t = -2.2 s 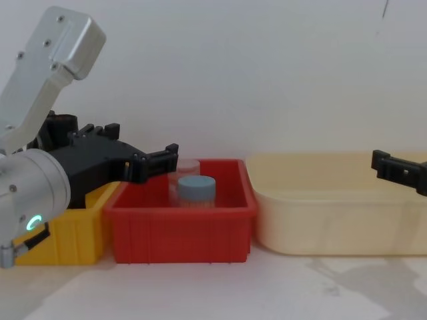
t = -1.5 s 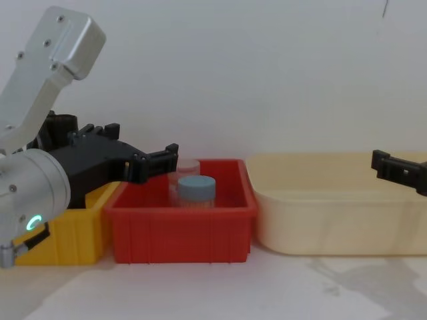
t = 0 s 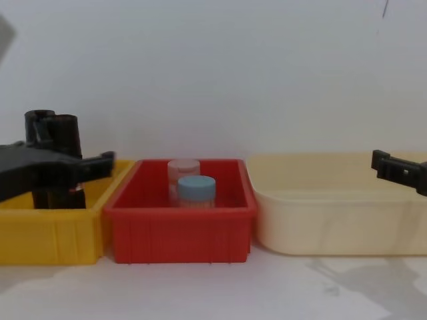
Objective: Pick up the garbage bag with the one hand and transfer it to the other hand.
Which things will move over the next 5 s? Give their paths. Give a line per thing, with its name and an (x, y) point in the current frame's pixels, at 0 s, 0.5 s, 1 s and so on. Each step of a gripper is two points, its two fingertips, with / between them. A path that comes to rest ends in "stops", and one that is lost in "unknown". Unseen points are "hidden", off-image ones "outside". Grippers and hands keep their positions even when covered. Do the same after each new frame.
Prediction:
black garbage bag roll: (64, 175) (64, 175) (64, 175) (64, 175) (64, 175) (64, 175) (64, 175) (65, 175) (67, 175) (74, 142) (91, 84)
left gripper: (111, 165)/(44, 146) (45, 149)/(7, 137) (33, 146)/(0, 137) (36, 151)/(0, 143) (48, 161)/(5, 155) (72, 159)/(28, 157) (86, 157)/(44, 154) (93, 157)/(54, 153) (89, 155)/(69, 152) (96, 121)/(75, 121) (112, 60)/(91, 64)
right gripper: (376, 161)/(426, 152) (376, 161)/(426, 152) (376, 161)/(426, 152) (376, 161)/(426, 152) (376, 161)/(426, 152) (376, 161)/(426, 152) (376, 161)/(426, 152) (376, 161)/(426, 152) (376, 161)/(426, 152) (375, 161)/(426, 152) (361, 145)/(417, 135)

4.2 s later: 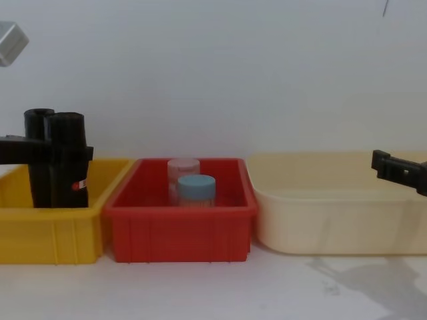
black garbage bag roll: (68, 173) (78, 121) (100, 59) (148, 59) (197, 60) (222, 65) (232, 71) (242, 77) (246, 80) (262, 76) (292, 71)
left gripper: (90, 153)/(69, 151) (99, 100)/(79, 101) (121, 34)/(99, 39) (170, 32)/(147, 37) (219, 30)/(196, 35) (247, 32)/(222, 38) (261, 38)/(235, 44) (275, 44)/(247, 50) (286, 46)/(248, 55) (275, 43)/(231, 57) (228, 37)/(186, 53)
right gripper: (376, 161)/(426, 152) (375, 161)/(426, 151) (352, 135)/(411, 125) (307, 130)/(360, 119) (262, 124)/(309, 112) (236, 120)/(279, 110) (222, 117)/(264, 109) (209, 115)/(248, 109) (207, 113)/(236, 109) (226, 106)/(249, 103) (258, 98)/(282, 96)

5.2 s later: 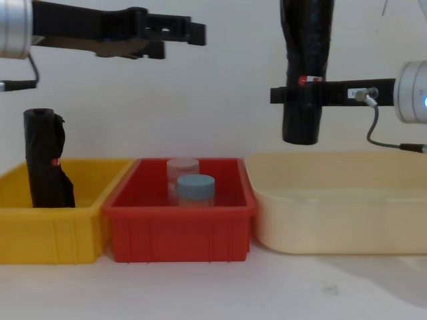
black garbage bag roll: (305, 69) (307, 120) (309, 171) (308, 181) stops
left gripper: (203, 35)/(162, 50) (168, 44)/(127, 60) (134, 53)/(91, 69) (125, 55)/(82, 72) (122, 57)/(79, 73) stops
right gripper: (273, 95)/(296, 93) (287, 97)/(314, 94) (302, 100)/(333, 94) (278, 95)/(313, 88) (244, 90)/(282, 81) (205, 89)/(245, 78) (152, 104)/(189, 90) (135, 119)/(168, 105) (144, 148)/(171, 135) (157, 167)/(179, 155) (171, 184)/(188, 172)

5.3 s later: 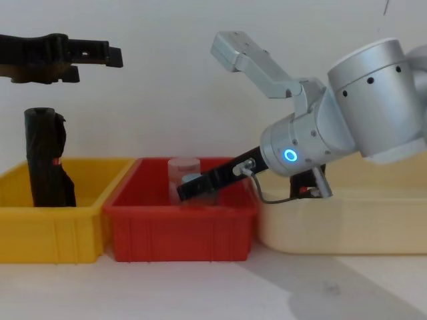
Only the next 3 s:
toothpick jar with blue lid: (199, 203) (203, 186) (206, 168) (228, 161) (280, 169) (320, 187) (319, 195)
right gripper: (180, 193)/(193, 183) (184, 172)/(197, 162) (187, 150)/(201, 141) (206, 118)/(223, 109) (247, 70)/(271, 60) (253, 65)/(282, 54) (218, 77)/(251, 67)

